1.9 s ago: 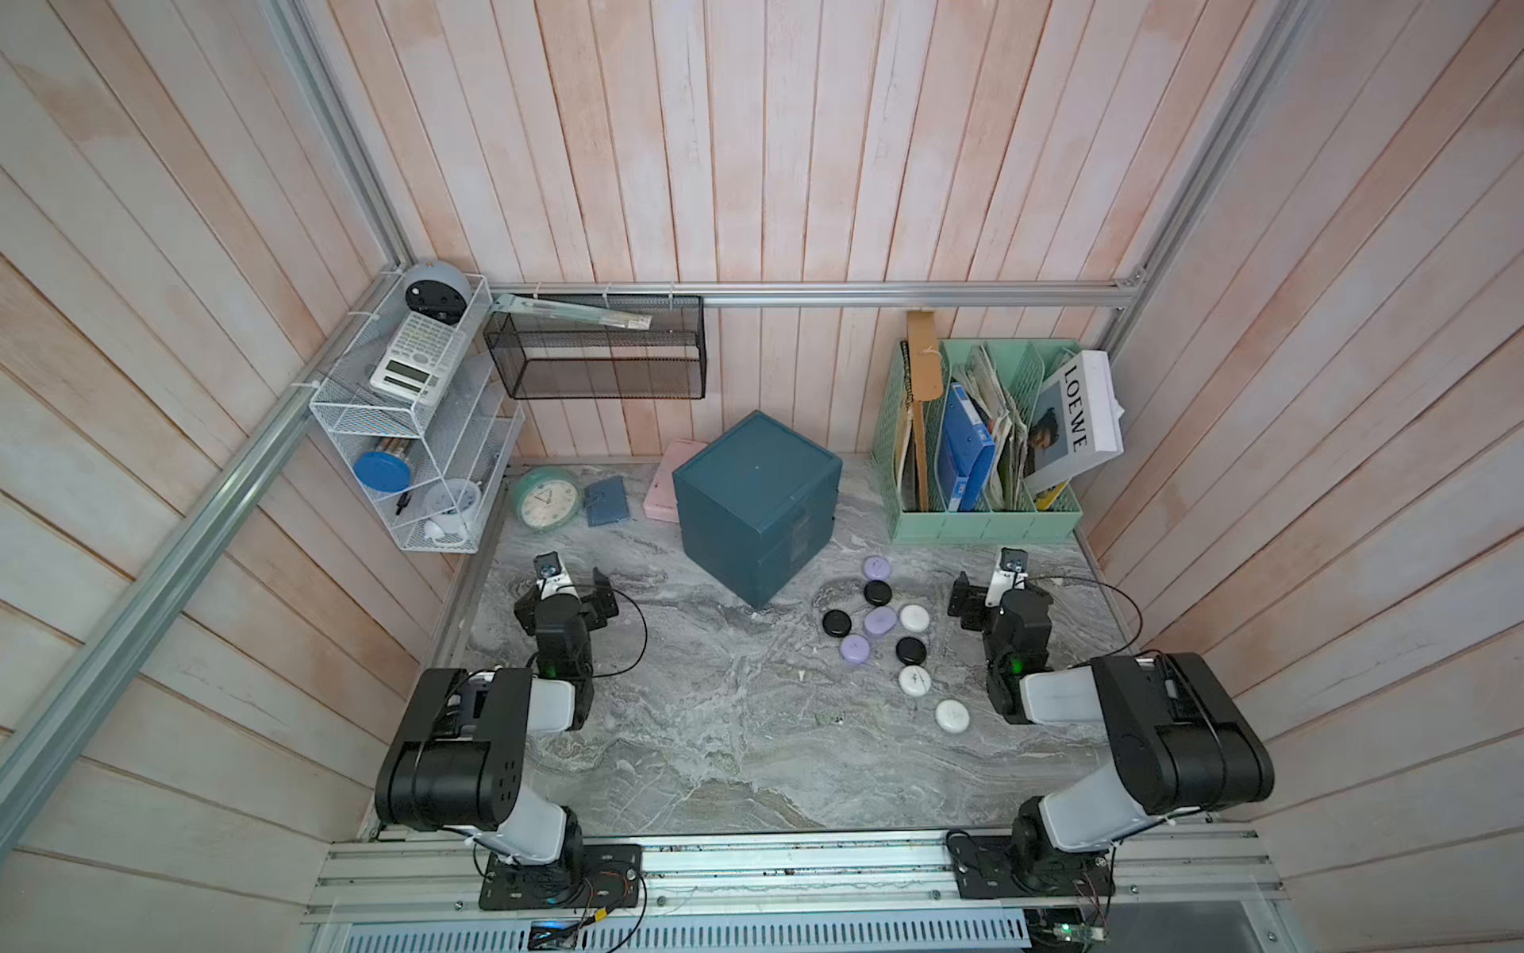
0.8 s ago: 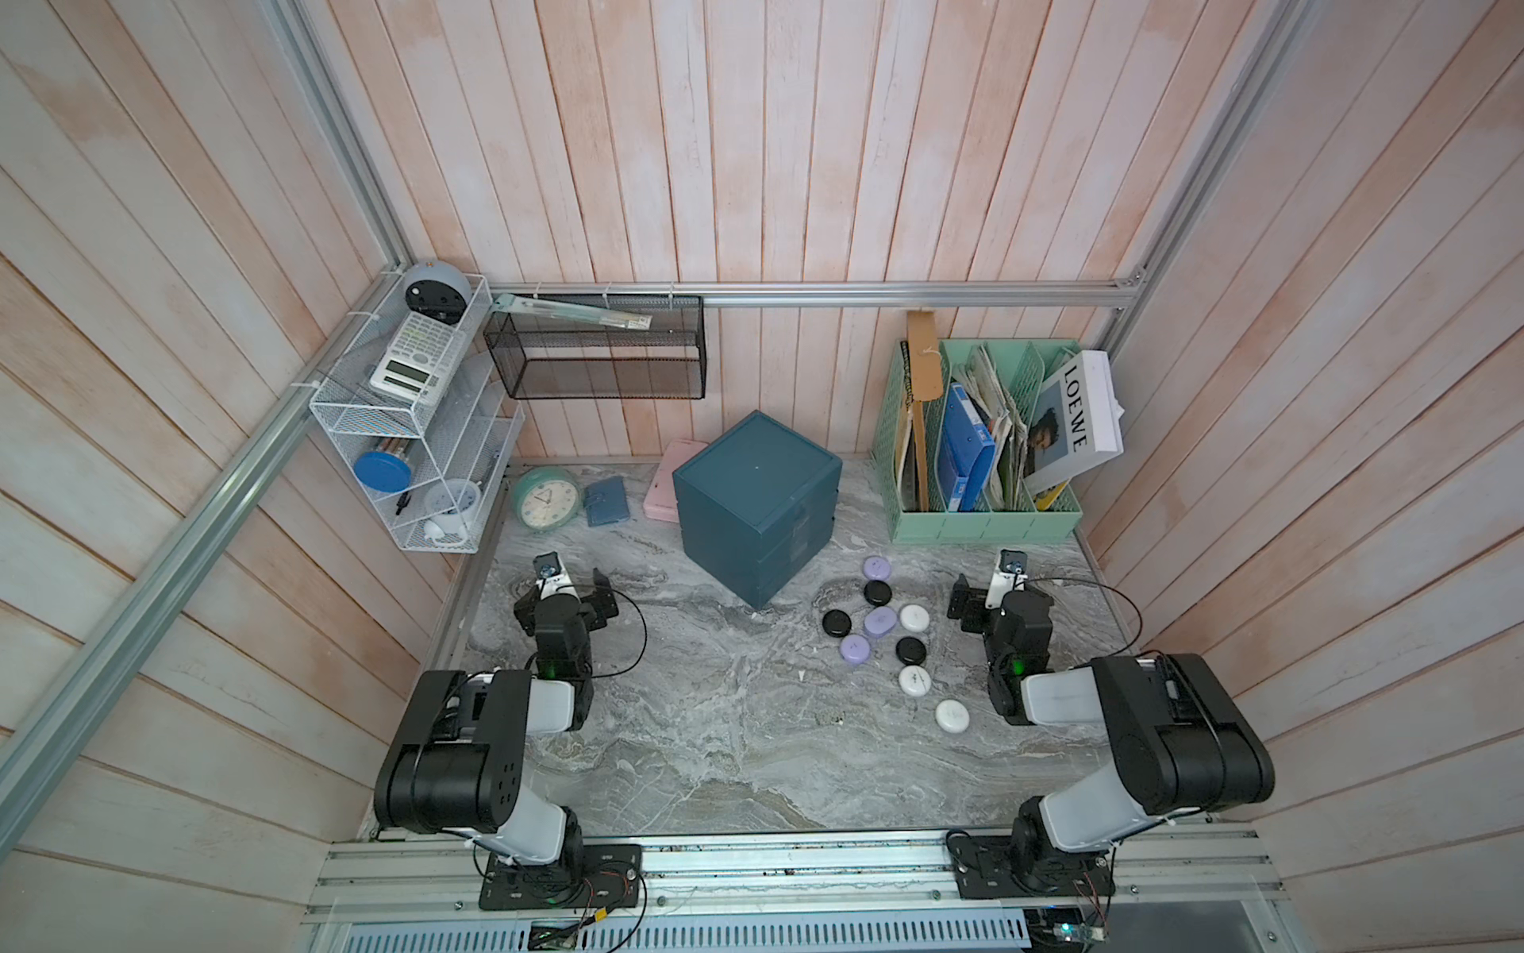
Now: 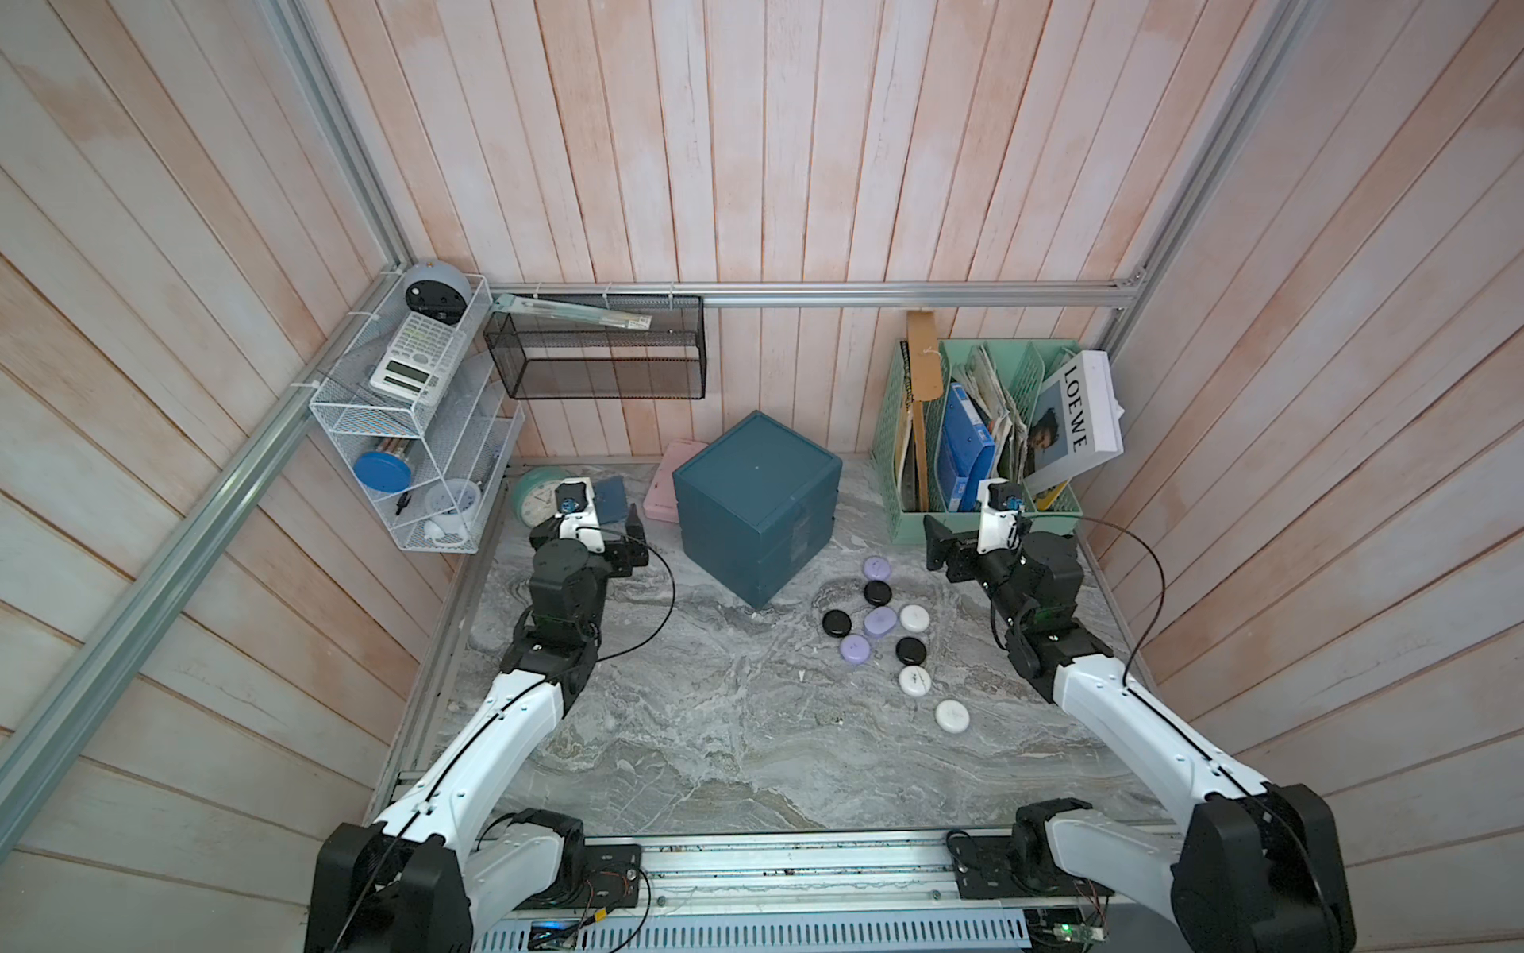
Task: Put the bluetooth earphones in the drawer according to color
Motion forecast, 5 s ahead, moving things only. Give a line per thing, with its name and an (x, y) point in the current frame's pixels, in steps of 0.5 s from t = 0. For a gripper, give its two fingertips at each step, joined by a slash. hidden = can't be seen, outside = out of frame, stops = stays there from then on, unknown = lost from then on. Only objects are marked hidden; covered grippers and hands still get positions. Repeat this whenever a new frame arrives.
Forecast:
teal drawer cabinet: (757, 505) (757, 505) (757, 505) (757, 505) (757, 505) (758, 510) (755, 518) (744, 527) stops
robot's left gripper: (566, 512)/(633, 508) (622, 520)/(687, 528) (656, 514)/(714, 513) (679, 500)/(732, 497) (689, 491)/(738, 487) (681, 497)/(727, 488) (681, 497)/(726, 487) (668, 485)/(712, 473) (664, 476)/(708, 462) (648, 469)/(695, 457) (668, 517)/(720, 514)
robot's right gripper: (927, 518)/(985, 509) (872, 467)/(920, 452) (823, 456)/(863, 442) (806, 464)/(842, 452) (798, 468)/(829, 457) (797, 478)/(827, 468) (795, 499)/(825, 489) (784, 526)/(812, 514) (769, 562)/(799, 548) (791, 522)/(826, 505) (776, 456)/(812, 445)

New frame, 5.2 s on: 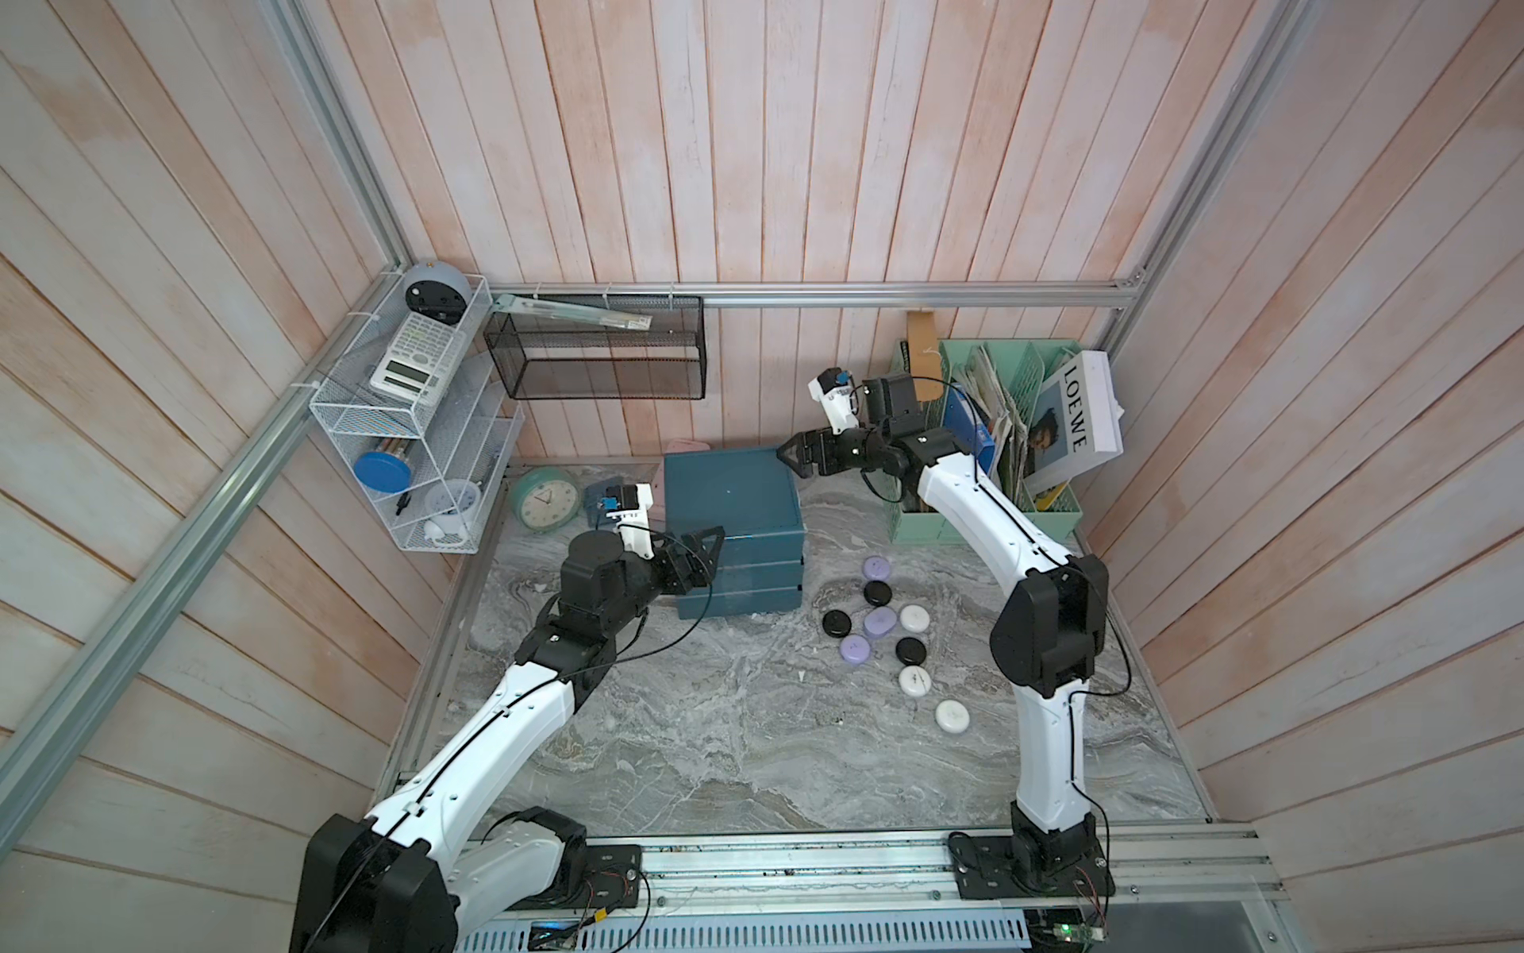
robot's left gripper: (672, 536)/(721, 531) (677, 570)/(726, 564) (670, 577)/(722, 571) (642, 567)/(695, 556) (637, 562)/(691, 553) (636, 551)/(690, 542) (634, 527)/(688, 520) (625, 447)/(680, 439) (655, 462)/(699, 450) (654, 475)/(699, 464) (647, 500)/(694, 491)
robot's right gripper: (776, 453)/(812, 444) (762, 450)/(794, 443) (753, 457)/(780, 451) (757, 469)/(783, 463) (765, 481)/(792, 475) (775, 488)/(804, 483) (785, 495)/(815, 491) (810, 513)/(842, 508) (802, 519)/(831, 519) (773, 535)/(801, 536) (766, 529)/(792, 533)

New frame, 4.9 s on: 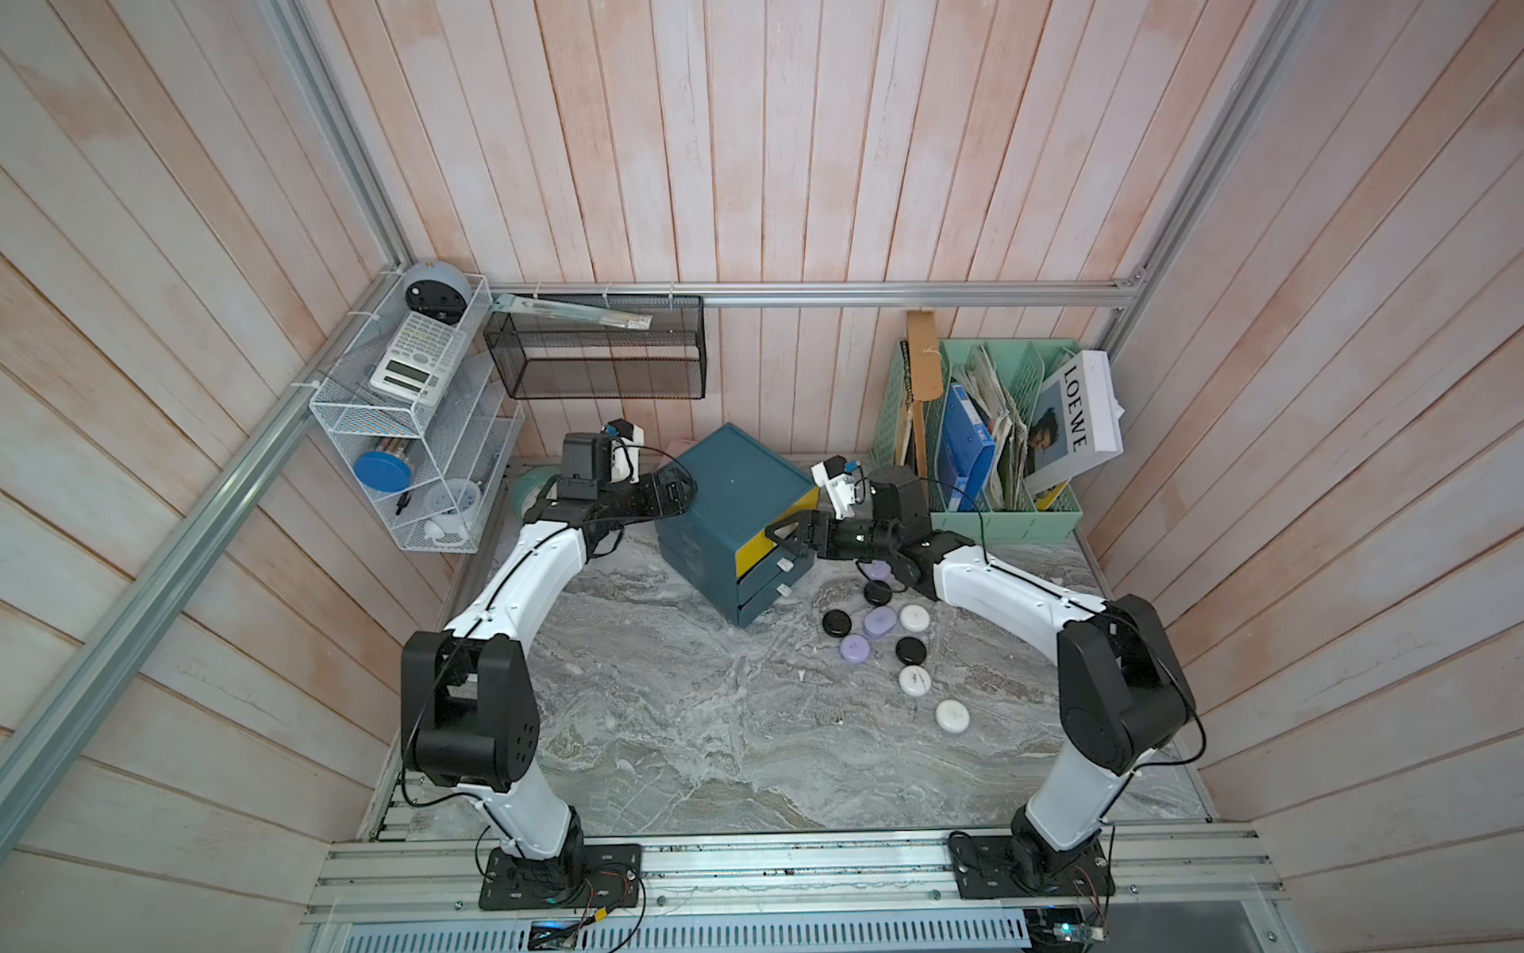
robot's left gripper: (648, 496)/(695, 487) (649, 504)/(695, 494) (648, 514)/(695, 504) (638, 501)/(684, 493) (649, 492)/(688, 481) (661, 509)/(697, 501) (647, 504)/(687, 500) (640, 463)/(668, 450) (650, 471)/(677, 461) (643, 493)/(679, 487) (629, 439)/(675, 443)

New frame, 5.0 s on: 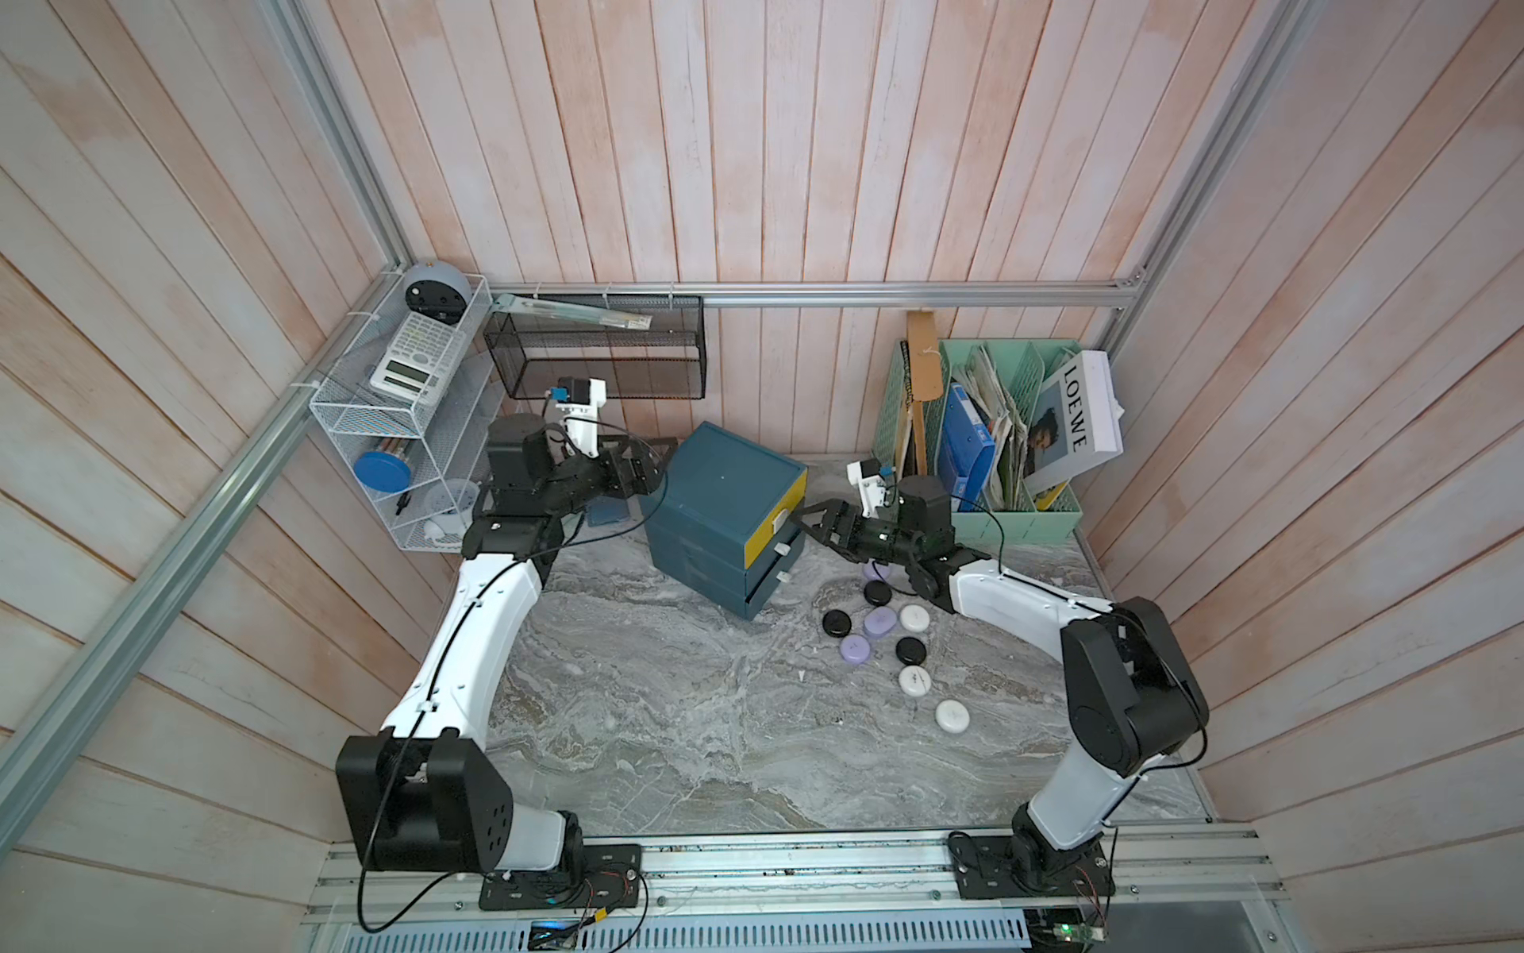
robot's left gripper: (629, 439)/(675, 443) (693, 484)/(739, 500) (711, 506)/(731, 513) (717, 506)/(727, 509) (715, 504)/(725, 507) (714, 503)/(724, 507) (714, 503)/(724, 507) (714, 504)/(724, 507) (714, 504)/(724, 507) (706, 504)/(722, 510) (746, 506)/(791, 540)
robot's right gripper: (791, 516)/(812, 530) (779, 513)/(795, 530) (778, 514)/(791, 532) (777, 512)/(788, 529) (775, 508)/(782, 524) (776, 511)/(781, 522) (795, 517)/(798, 528) (816, 529)/(819, 541) (819, 532)/(825, 547) (830, 535)/(847, 552) (881, 565)/(918, 579)

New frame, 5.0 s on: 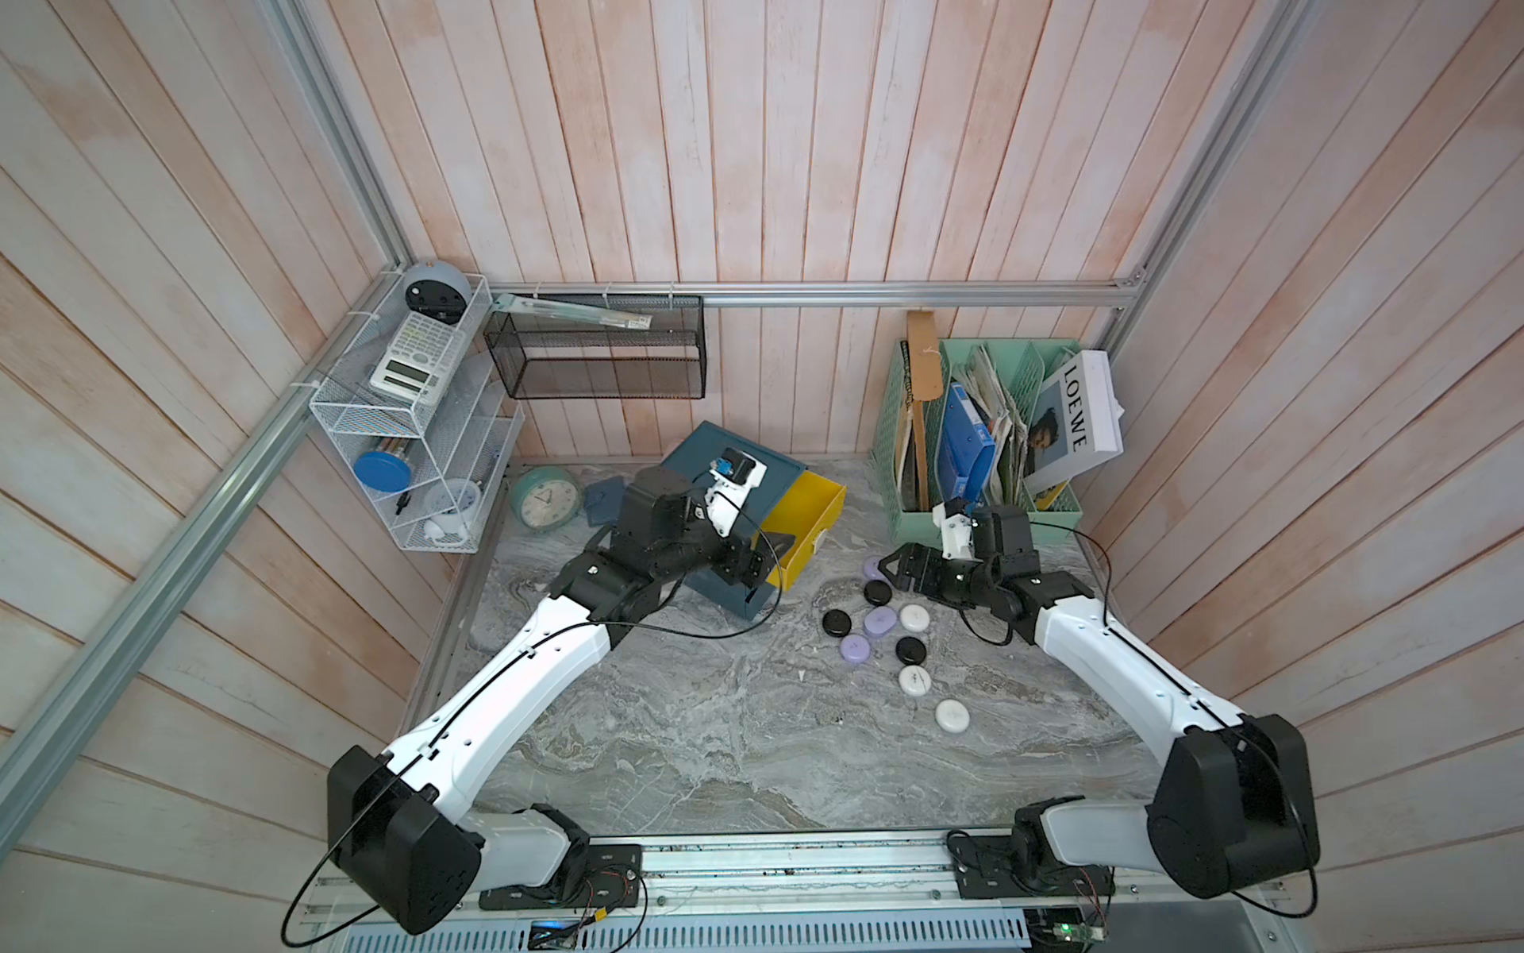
round white earphone case: (914, 617) (914, 617) (914, 617) (914, 617) (914, 617) (914, 617) (916, 617) (921, 591) (904, 531) (833, 486) (791, 496)
robot's left gripper: (746, 506)/(791, 540) (804, 561)/(846, 614) (807, 574)/(849, 628) (806, 575)/(848, 628) (806, 576)/(848, 629) (810, 580)/(852, 634) (811, 583)/(852, 637) (807, 578)/(848, 632) (752, 517)/(805, 559) (712, 499)/(769, 535) (701, 496)/(760, 530)
robot's right gripper: (881, 565)/(918, 579) (910, 595)/(955, 607) (903, 596)/(947, 605) (891, 599)/(935, 604) (898, 607)/(940, 611) (897, 621)/(935, 623) (902, 622)/(932, 624) (909, 601)/(941, 603) (884, 533)/(915, 531) (815, 494)/(843, 485) (774, 505)/(799, 496)

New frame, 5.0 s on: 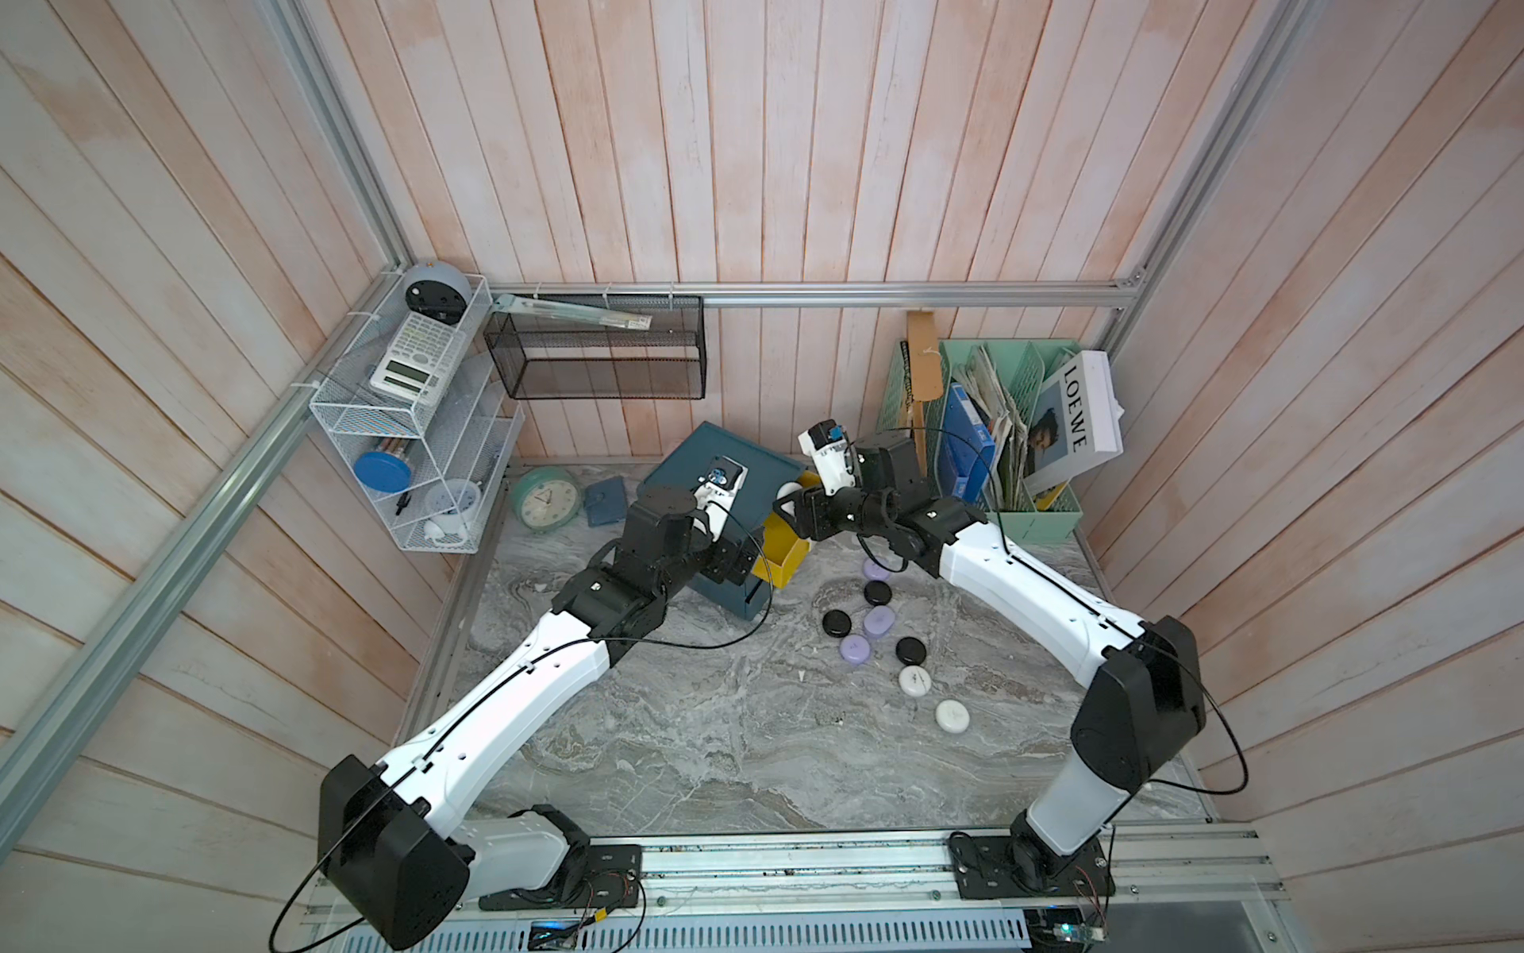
round white earphone case: (791, 496) (791, 505) (792, 511) (786, 538) stops
robot's left gripper: (701, 496)/(760, 530) (701, 496)/(760, 530) (701, 497)/(760, 531) (701, 497)/(760, 531) (745, 517)/(798, 563) (804, 571)/(845, 630) (829, 608)/(862, 671) (844, 639)/(869, 707) stops
robot's right gripper: (774, 505)/(799, 496) (773, 513)/(798, 504) (780, 514)/(807, 504) (776, 515)/(813, 501) (839, 519)/(881, 509) (910, 625)/(959, 626) (935, 679)/(985, 689) (930, 702)/(977, 715) stops

